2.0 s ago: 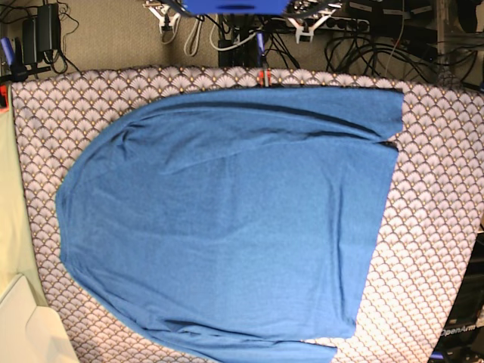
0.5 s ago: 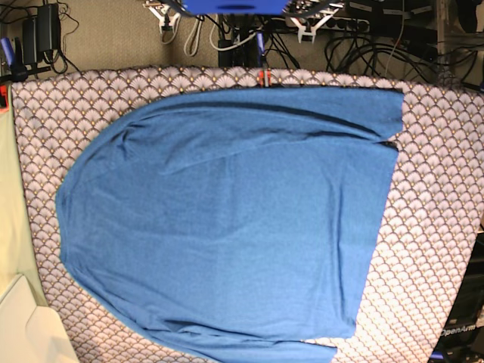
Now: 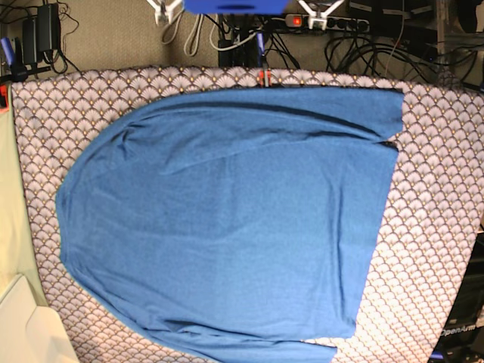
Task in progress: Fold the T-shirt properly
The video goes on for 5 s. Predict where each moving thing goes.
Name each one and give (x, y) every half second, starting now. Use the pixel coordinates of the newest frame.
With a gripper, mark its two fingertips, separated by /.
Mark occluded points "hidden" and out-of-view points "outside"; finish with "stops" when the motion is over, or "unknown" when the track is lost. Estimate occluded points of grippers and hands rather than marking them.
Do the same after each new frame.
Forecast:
robot's left gripper: outside (328, 9)/(328, 9) (340, 25)/(340, 25) (410, 72)/(383, 73) (409, 83)/(384, 86) (413, 95)/(389, 99) (408, 97)/(386, 102) (397, 99)/(396, 100) (397, 103)/(396, 103) stops
robot's right gripper: outside (154, 1)/(153, 1) (129, 36)/(124, 37) (132, 70)/(118, 71) (129, 83)/(115, 85) (128, 89)/(114, 91) (128, 89)/(114, 91) (128, 89)/(114, 90) (136, 90)/(122, 93) (136, 120)/(123, 122) (141, 115)/(122, 117)

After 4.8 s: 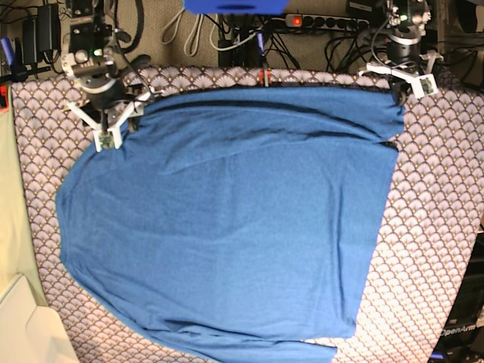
blue long-sleeved T-shirt: (231, 216) (231, 218) (231, 219) (230, 222) (228, 227) (226, 233) stops
robot's left gripper: (397, 104)/(396, 104) (397, 104)/(397, 104) (397, 106)/(396, 106) (400, 114)/(399, 114) (405, 152)/(404, 152) (400, 176)/(399, 176) (401, 188)/(400, 189) (400, 189)/(399, 189) (405, 176)/(383, 182) (406, 165)/(379, 172) (401, 158)/(375, 166)
robot's right gripper: (137, 128)/(118, 131) (141, 118)/(123, 120) (134, 120)/(133, 120) (128, 132)/(127, 133) (127, 151)/(125, 151) (123, 179)/(121, 180) (120, 193)/(119, 193) (132, 197)/(130, 197) (135, 195)/(126, 196) (127, 182)/(103, 184) (128, 177)/(103, 180)

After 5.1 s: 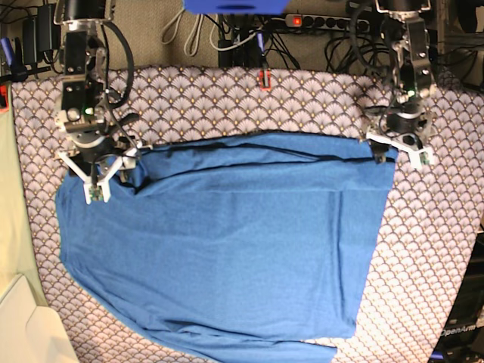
blue long-sleeved T-shirt: (225, 236) (225, 236) (225, 236) (225, 237) (225, 237) (225, 237) (225, 236) (225, 229) (225, 212) (225, 196) (224, 199)
robot's left gripper: (401, 154)/(375, 162) (395, 153)/(372, 161) (383, 158)/(382, 159) (385, 166)/(384, 166) (387, 166)/(386, 166) (388, 167)/(387, 168) (388, 168)/(387, 168) (390, 151)/(389, 152) (405, 134)/(404, 134) (408, 104)/(406, 105) (409, 108)/(408, 108)
robot's right gripper: (127, 177)/(103, 179) (127, 176)/(102, 179) (127, 158)/(103, 161) (133, 163)/(109, 165) (138, 155)/(115, 158) (127, 158)/(126, 158) (123, 153)/(121, 153) (114, 140)/(113, 140) (118, 108)/(116, 109) (119, 89)/(117, 89) (117, 91)/(115, 92)

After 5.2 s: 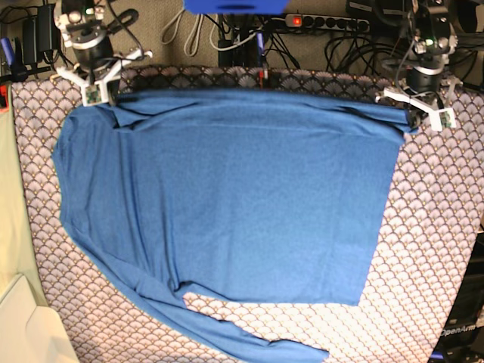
blue long-sleeved T-shirt: (224, 200) (216, 221) (215, 227) stops
robot's left gripper: (411, 125)/(410, 125) (410, 169)/(409, 169) (409, 190)/(408, 191) (400, 206)/(399, 206) (402, 205)/(390, 209) (411, 196)/(383, 206) (409, 177)/(381, 185) (391, 174)/(362, 181) (378, 183)/(375, 183) (384, 184)/(382, 184) (384, 184)/(382, 184)
robot's right gripper: (116, 102)/(114, 103) (110, 151)/(108, 151) (110, 170)/(108, 170) (109, 181)/(108, 182) (109, 184)/(107, 184) (116, 185)/(103, 187) (119, 190)/(98, 193) (100, 183)/(76, 184) (90, 148)/(67, 149) (92, 146)/(70, 147) (84, 144)/(81, 144)

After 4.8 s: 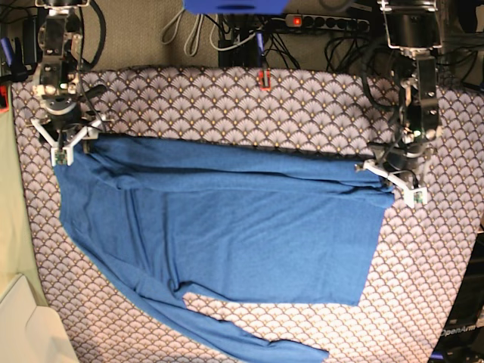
blue long-sleeved T-shirt: (214, 228) (213, 218) (213, 207) (215, 190) (216, 179) (216, 177) (217, 176) (218, 172) stops
robot's left gripper: (384, 184)/(382, 184) (383, 183)/(380, 184) (399, 167)/(396, 167) (399, 118)/(396, 118) (398, 111)/(395, 111) (418, 127)/(415, 127) (413, 111)/(411, 112) (403, 108)/(401, 108) (412, 103)/(387, 106) (412, 102)/(387, 106) (429, 116)/(404, 121)
robot's right gripper: (90, 147)/(69, 148) (78, 133)/(76, 133) (73, 125)/(71, 126) (70, 105)/(68, 106) (70, 95)/(68, 96) (59, 111)/(57, 111) (63, 97)/(60, 98) (74, 91)/(72, 92) (75, 84)/(72, 85) (81, 81)/(63, 88) (62, 97)/(43, 103)

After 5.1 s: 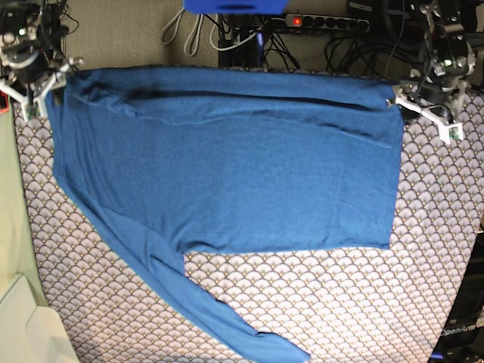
robot's left gripper: (429, 117)/(404, 122) (434, 151)/(409, 157) (428, 235)/(404, 241) (415, 230)/(392, 235) (414, 233)/(390, 238) (409, 233)/(385, 238) (410, 239)/(387, 245) (393, 239)/(370, 244) (393, 234)/(371, 239) (377, 239)/(376, 239) (377, 245)/(376, 245)
robot's right gripper: (62, 103)/(42, 109) (56, 165)/(32, 171) (98, 229)/(75, 235) (101, 226)/(80, 228) (103, 221)/(82, 222) (95, 220)/(94, 220) (95, 220)/(94, 220) stops

